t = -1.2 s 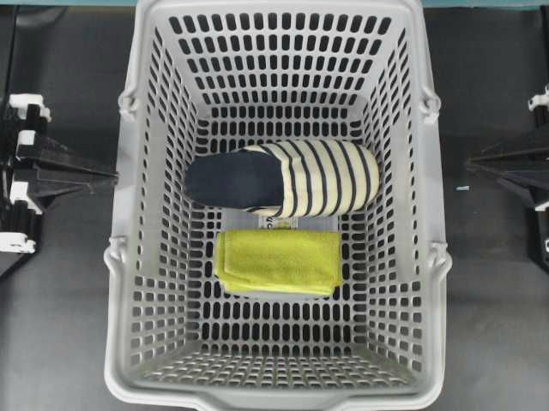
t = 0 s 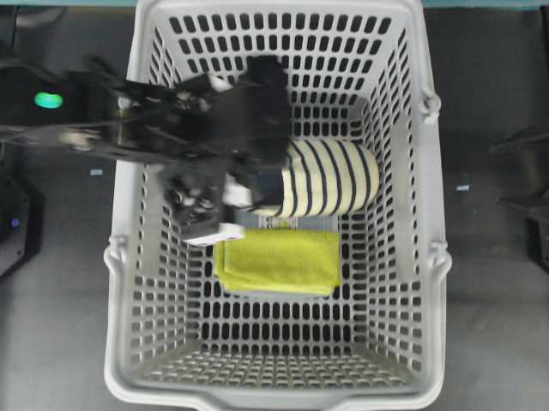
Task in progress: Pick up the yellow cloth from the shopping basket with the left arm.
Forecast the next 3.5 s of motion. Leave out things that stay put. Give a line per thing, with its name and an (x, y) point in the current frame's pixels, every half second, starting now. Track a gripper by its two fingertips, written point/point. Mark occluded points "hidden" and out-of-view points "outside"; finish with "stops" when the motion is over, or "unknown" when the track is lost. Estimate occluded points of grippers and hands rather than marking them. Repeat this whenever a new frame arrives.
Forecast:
yellow cloth: (277, 261) (277, 261) (277, 261) (279, 256) (295, 230) (301, 213) (282, 224) (268, 233)
robot's left gripper: (278, 166)/(279, 199) (319, 218)/(316, 280) (313, 225)/(310, 283) (309, 250)/(308, 258) (333, 222)/(332, 234) (326, 208)/(326, 221) (325, 217)/(325, 228) (297, 226)/(296, 237)
robot's right gripper: (510, 226)/(503, 157) (516, 224)/(509, 155) (519, 225)/(512, 156) (520, 213)/(517, 145) stops

